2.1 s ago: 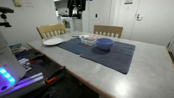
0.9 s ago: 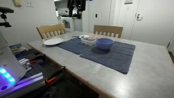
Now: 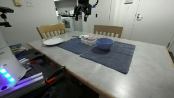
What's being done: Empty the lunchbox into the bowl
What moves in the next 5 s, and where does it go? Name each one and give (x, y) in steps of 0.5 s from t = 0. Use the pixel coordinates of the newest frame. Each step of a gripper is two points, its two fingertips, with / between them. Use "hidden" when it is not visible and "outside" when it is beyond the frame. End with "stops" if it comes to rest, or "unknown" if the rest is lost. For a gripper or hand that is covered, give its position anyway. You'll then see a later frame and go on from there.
gripper: (85, 21)/(77, 21) (86, 23)/(78, 23) (88, 26)/(80, 26) (90, 30)/(83, 30) (92, 31)/(84, 31) (91, 32)/(84, 32) (88, 35)/(81, 34) (86, 37)/(81, 36) (85, 38)/(80, 36) (85, 39)/(79, 38) (84, 39)/(81, 38)

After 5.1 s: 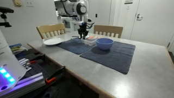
clear plastic lunchbox: (89, 41) (88, 41) (88, 41) (89, 40) (92, 36) (95, 32) (97, 28) (98, 26) (99, 26) (100, 25) (103, 23)
small food pieces: (89, 43) (88, 43) (88, 43) (89, 42) (92, 38) (95, 34) (97, 30) (98, 28) (98, 28) (99, 28) (101, 27)
gripper: (84, 39)/(81, 39) (83, 39)/(83, 39) (83, 39)/(83, 39) (84, 37)/(83, 37) (86, 34)/(85, 34) (89, 30)/(88, 30) (92, 25)/(92, 25) (90, 22)/(90, 21) (90, 22)/(89, 21) (91, 22)/(90, 22) (95, 19)/(95, 19)

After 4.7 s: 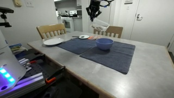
clear plastic lunchbox: (100, 25) (104, 22) (105, 23) (104, 24) (103, 25) (102, 26) (102, 27) (103, 27) (103, 26) (104, 25) (104, 24)
small food pieces: (99, 28) (103, 26) (103, 26) (102, 28) (102, 29) (101, 30) (101, 31) (105, 32) (107, 43) hidden hidden
gripper: (92, 22)/(91, 22) (97, 17)/(96, 17) (99, 16)/(98, 15) (98, 17)/(97, 16) (98, 18)/(97, 17) (98, 18)/(97, 18) (98, 20)/(98, 19) (100, 19)/(100, 18) (99, 18)/(99, 17) (101, 18)/(101, 17) (102, 19)/(101, 18)

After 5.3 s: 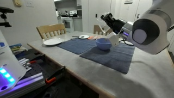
clear plastic lunchbox: (104, 23) (105, 21) (105, 20) (105, 21) (104, 22) (101, 24) (98, 26) (95, 29) (93, 35) (93, 39) (90, 40)
gripper: (102, 19)/(101, 18) (101, 17)/(101, 16) (104, 17)/(103, 16) (104, 17)/(103, 16) (102, 18)/(102, 17) (98, 17)/(98, 16) (95, 18)/(95, 17) (90, 22)/(89, 22) (89, 30)/(88, 29) (88, 37)/(88, 37) (84, 36)/(83, 36)

